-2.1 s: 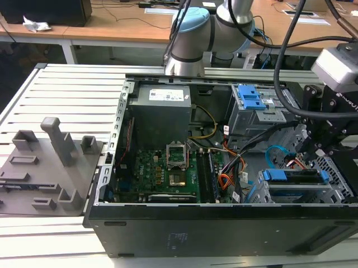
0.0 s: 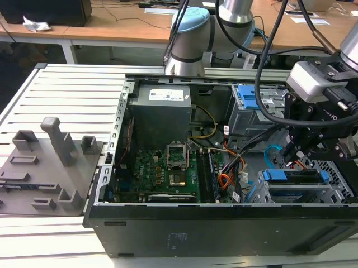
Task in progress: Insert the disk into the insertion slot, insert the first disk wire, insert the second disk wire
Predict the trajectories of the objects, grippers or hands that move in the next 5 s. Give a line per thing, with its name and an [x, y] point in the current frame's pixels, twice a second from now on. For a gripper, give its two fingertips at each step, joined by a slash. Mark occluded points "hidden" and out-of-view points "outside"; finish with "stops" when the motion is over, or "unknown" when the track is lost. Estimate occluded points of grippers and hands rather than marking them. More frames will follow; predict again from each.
blue SATA data cable: [272, 155] [274, 155] [275, 156] [276, 156] [277, 156] [280, 157] [282, 157] stops
gripper: [289, 154]/[291, 157] [291, 159]/[293, 162] [291, 159]/[293, 162] [291, 159]/[292, 162] [293, 161]/[294, 164] [295, 163]/[296, 166] [298, 164]/[299, 167] [299, 165]/[300, 168] [299, 166]/[300, 169] [298, 166]/[300, 170] [302, 160]/[304, 167]

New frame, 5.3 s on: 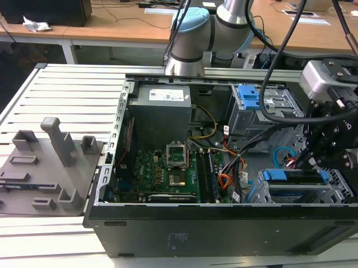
gripper: [303, 161]/[304, 164] [303, 161]/[304, 164] [303, 161]/[305, 164] [302, 164]/[304, 167] [302, 164]/[304, 167] [301, 165]/[303, 168] [300, 168]/[302, 171] [300, 168]/[301, 171] [301, 165]/[304, 171] [306, 157]/[310, 163] [302, 159]/[302, 159]

